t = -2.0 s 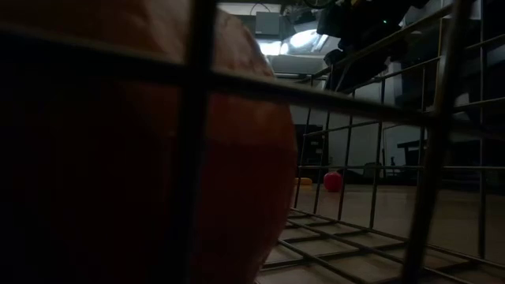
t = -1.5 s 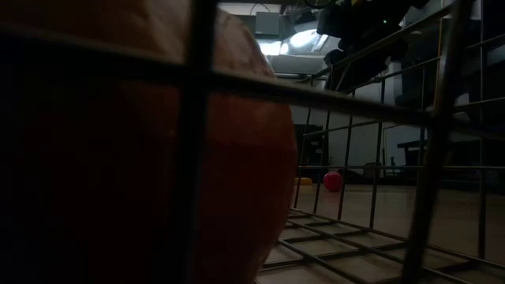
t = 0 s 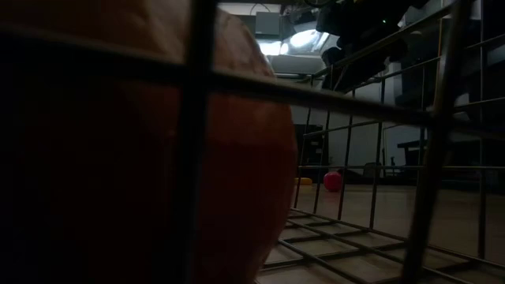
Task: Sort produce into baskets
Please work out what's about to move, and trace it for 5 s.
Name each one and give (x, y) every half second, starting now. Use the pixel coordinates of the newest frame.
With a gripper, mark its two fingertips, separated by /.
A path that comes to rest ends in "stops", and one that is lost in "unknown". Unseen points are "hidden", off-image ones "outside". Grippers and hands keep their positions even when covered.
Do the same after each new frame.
small red apple: (333, 181) (333, 181) (333, 181) (333, 181) (333, 181) (333, 181) (332, 181) (312, 114) (293, 47) (270, 25) (243, 13)
right gripper: (318, 100)/(327, 103) (324, 108)/(335, 110) (329, 116)/(342, 118) (324, 153)/(339, 155) (321, 177)/(339, 182) (322, 183)/(339, 189) (323, 185)/(338, 192) (303, 123)/(315, 128) (283, 60)/(293, 63) (260, 43)/(274, 46) (234, 38)/(253, 41)

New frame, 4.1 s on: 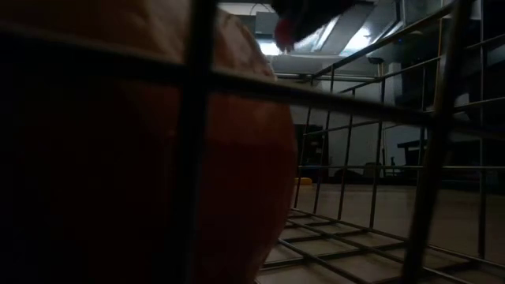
small red apple: (289, 34) (265, 23) (238, 12) hidden hidden hidden hidden hidden hidden hidden hidden
right gripper: (279, 47)/(289, 50) (255, 42)/(270, 45) (228, 40)/(248, 43) (219, 74)/(240, 79) (209, 96)/(238, 103) (209, 91)/(256, 91) (256, 65)/(296, 56) (298, 52)/(328, 39) (317, 100)/(328, 99) (312, 132)/(318, 134) (306, 138)/(312, 140)

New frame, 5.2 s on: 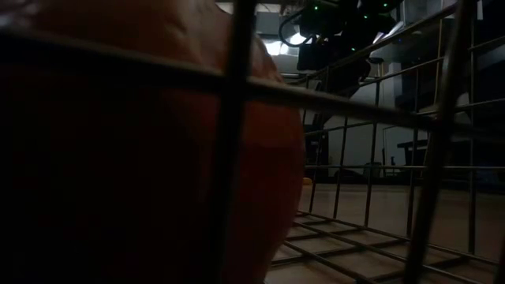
orange fruit with green leaves: (140, 146) (140, 146) (140, 146) (140, 146) (140, 146) (140, 146) (140, 146) (140, 146) (135, 144) (129, 141) (124, 141)
metal wire basket: (256, 147) (256, 147) (256, 147) (256, 147) (256, 147) (256, 147) (256, 147) (256, 147) (253, 141) (249, 134) (246, 129)
left gripper: outside outside outside outside outside outside outside (230, 67)/(193, 67) (228, 71)/(192, 71) (225, 76)/(190, 76) (222, 80)/(188, 80)
right gripper: (305, 138)/(311, 140) (305, 138)/(311, 140) (305, 138)/(311, 140) (304, 137)/(310, 138) (302, 134)/(309, 135) (300, 129)/(307, 130) (298, 124)/(305, 125) (298, 124)/(305, 125) (300, 123)/(306, 124) stops

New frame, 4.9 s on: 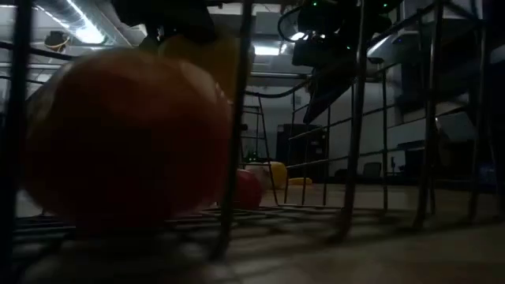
yellow lemon: (205, 69) (206, 67) (203, 68) (201, 82) (239, 151) (249, 173) stops
orange fruit with green leaves: (125, 139) (121, 147) (122, 157) (122, 155) (122, 149) (121, 165) stops
metal wire basket: (246, 128) (243, 135) (239, 142) (235, 140) (234, 136) (232, 148) stops
left gripper: (223, 80)/(188, 80) (221, 79)/(186, 79) (219, 79)/(184, 79) (217, 86)/(181, 86) (222, 93)/(170, 95) (244, 65)/(184, 67) (242, 26)/(198, 17) (223, 55)/(183, 46) (215, 87)/(188, 90) (213, 94)/(189, 99) (213, 94)/(189, 99)
right gripper: (303, 121)/(308, 124) (303, 121)/(308, 124) (303, 121)/(308, 124) (302, 121)/(307, 124) (302, 121)/(307, 124) (300, 120)/(305, 122) (293, 111)/(300, 114) (281, 108)/(293, 111) (267, 133)/(284, 142) (260, 166)/(286, 170) (264, 178)/(286, 183)

